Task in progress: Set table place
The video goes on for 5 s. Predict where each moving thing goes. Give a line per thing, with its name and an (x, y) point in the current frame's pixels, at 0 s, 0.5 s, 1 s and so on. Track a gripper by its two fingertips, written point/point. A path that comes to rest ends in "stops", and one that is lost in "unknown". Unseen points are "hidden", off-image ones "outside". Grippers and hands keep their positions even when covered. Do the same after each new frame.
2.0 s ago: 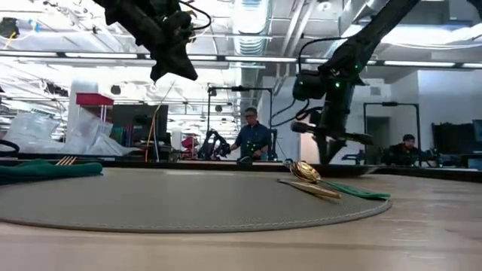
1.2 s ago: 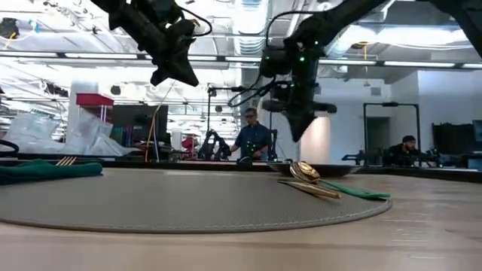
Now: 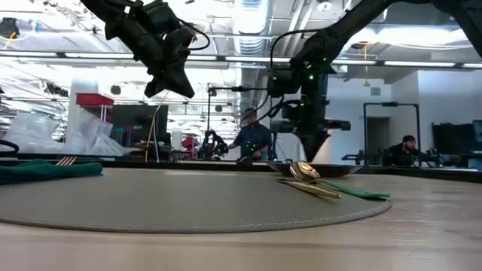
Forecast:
green floral plate: (314, 170) (291, 169) (268, 169) (265, 169) (265, 169) (265, 169) (265, 169) (259, 169) (253, 168) (250, 163) (249, 156)
left gripper: (148, 97)/(192, 97) (156, 100)/(203, 96) (165, 103)/(214, 96) (179, 145)/(232, 127) (166, 151)/(219, 133) (168, 160)/(220, 139) (179, 170)/(229, 143) (157, 163)/(199, 161) (167, 168)/(221, 157) (171, 171)/(226, 160) (170, 162)/(222, 153)
right gripper: (308, 162)/(311, 162) (291, 148)/(294, 148) (273, 133)/(276, 133) (305, 140)/(319, 142) (299, 155)/(318, 162) (293, 162)/(313, 170) (285, 163)/(307, 171) (284, 163)/(303, 171) (280, 163)/(297, 170) (282, 164)/(290, 169) (283, 158)/(290, 162)

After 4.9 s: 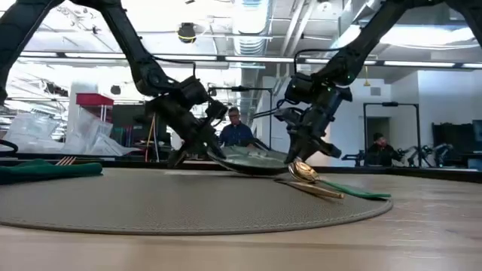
green floral plate: (251, 160) (240, 138) (213, 135) (186, 132) (172, 134) (176, 144) (181, 154) (181, 155) (185, 155) (186, 161) (187, 167)
gold knife: (311, 189) (311, 189) (311, 189) (311, 189) (311, 189) (311, 189) (311, 189) (306, 189) (305, 188) (298, 187) (291, 187)
gold spoon with green handle: (336, 184) (336, 184) (336, 184) (336, 184) (336, 184) (336, 184) (336, 184) (333, 184) (332, 184) (328, 183) (323, 182)
left gripper: (172, 167)/(225, 158) (163, 141)/(209, 134) (139, 133)/(172, 131) (116, 125)/(136, 127) (103, 124)/(115, 129) (105, 133)/(118, 139) (107, 142)/(120, 148) (113, 143)/(123, 149) (120, 145)/(128, 151) (126, 153)/(131, 156) (131, 162)/(134, 160)
right gripper: (285, 163)/(291, 167) (275, 139)/(283, 142) (261, 132)/(272, 135) (247, 125)/(261, 129) (241, 124)/(256, 129) (248, 134)/(262, 138) (255, 144)/(267, 148) (255, 147)/(267, 150) (255, 148)/(267, 151) (257, 154)/(268, 161) (259, 160)/(268, 170)

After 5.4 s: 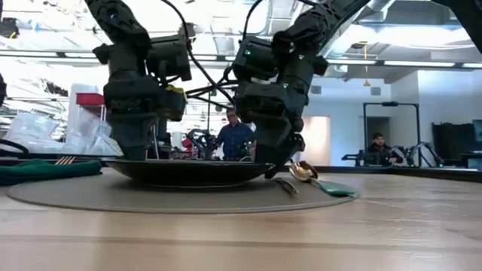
green floral plate: (188, 172) (186, 171) (182, 170) (182, 170) (182, 170) (191, 170) (200, 171) (216, 172) (223, 172) (216, 172) (198, 172)
round gray placemat: (182, 189) (182, 186) (178, 184) (178, 184) (178, 184) (189, 184) (200, 184) (219, 188) (227, 191) (217, 192) (194, 193)
gold knife: (285, 186) (273, 185) (255, 184) (251, 184) (251, 184) (254, 185) (261, 186) (296, 187) (320, 187) (317, 187) (300, 189)
gold spoon with green handle: (319, 181) (308, 180) (294, 179) (291, 178) (291, 178) (299, 180) (307, 180) (336, 182) (354, 184) (349, 184) (335, 184)
left gripper: (136, 169)/(137, 164) (141, 166)/(142, 163) (153, 160)/(152, 158) (152, 152)/(151, 150) (145, 150)/(143, 148) (144, 150)/(141, 149) (141, 166)/(138, 166) (135, 176)/(132, 176) (123, 178)/(120, 178) (107, 178)/(104, 178) (93, 178)/(90, 178)
right gripper: (261, 165)/(268, 178) (261, 165)/(267, 170) (264, 160)/(269, 162) (255, 152)/(259, 153) (266, 163)/(269, 163) (287, 177)/(290, 176) (296, 179)/(299, 178) (304, 179)/(307, 178) (303, 179)/(307, 179) (295, 179)/(299, 179) (287, 180)/(290, 180)

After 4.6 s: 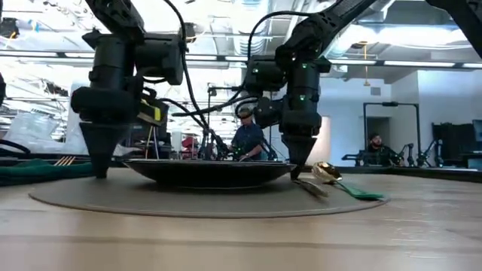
green floral plate: (210, 172) (195, 172) stops
round gray placemat: (209, 192) (190, 193) stops
gold knife: (310, 187) (297, 190) stops
gold spoon with green handle: (343, 184) (333, 184) stops
left gripper: (102, 178)/(99, 178) (91, 178)/(88, 178) (107, 89)/(103, 90) outside outside outside outside outside outside outside (106, 29)/(102, 29)
right gripper: (292, 179)/(295, 179) (285, 180)/(288, 180) (282, 114)/(285, 115) (286, 103)/(289, 104) (289, 91)/(292, 92) (289, 86)/(292, 87) (285, 84)/(288, 85) (284, 84)/(287, 84) (285, 84)/(288, 85) (292, 84)/(295, 85) (325, 75)/(328, 75)

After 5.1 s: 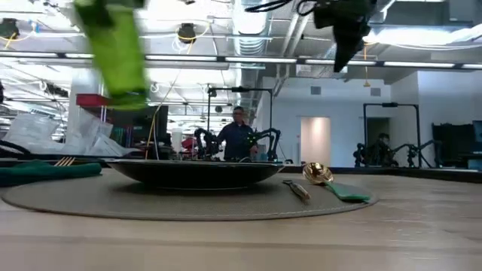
green textured glass: (116, 53) (224, 114) (240, 134) (234, 135) (224, 133) (214, 131) (205, 132) (201, 135) stops
left gripper: (106, 29)/(102, 29) (221, 99)/(219, 102) (239, 123)/(237, 126) (233, 120)/(232, 122) (225, 121)/(223, 123) (216, 121)/(214, 123) (208, 124)/(206, 125) (208, 124)/(203, 126) (214, 116)/(206, 118) (204, 79)/(199, 83) (170, 12)/(167, 17)
right gripper: (334, 72)/(338, 72) (356, 81)/(359, 81) (355, 84)/(359, 85) (350, 83)/(353, 84) (350, 82)/(353, 83) (349, 81)/(352, 82) (347, 80)/(350, 81) (343, 79)/(347, 81) (336, 74)/(342, 79) (304, 66)/(310, 72) (239, 75)/(246, 80)

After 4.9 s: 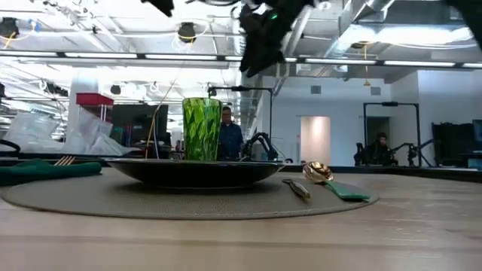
green textured glass: (202, 135) (203, 135) (205, 134) (206, 132) (242, 134) (285, 135) (304, 134) (300, 135) stops
left gripper: (172, 11)/(169, 17) (158, 16)/(155, 21) (144, 22)/(141, 25) (135, 25)/(133, 28) (134, 25)/(132, 27) (137, 23)/(135, 25) (143, 20)/(141, 22) (145, 20)/(143, 22) (148, 19)/(146, 22) outside (94, 87)/(139, 57)
right gripper: (241, 72)/(249, 78) (230, 88)/(237, 92) (219, 105)/(226, 107) (214, 114)/(219, 114) (249, 116)/(252, 115) (288, 117)/(292, 115) (307, 116)/(311, 114) (304, 117)/(308, 115) (302, 115)/(315, 114) (331, 58)/(361, 53) (358, 65)/(404, 88)

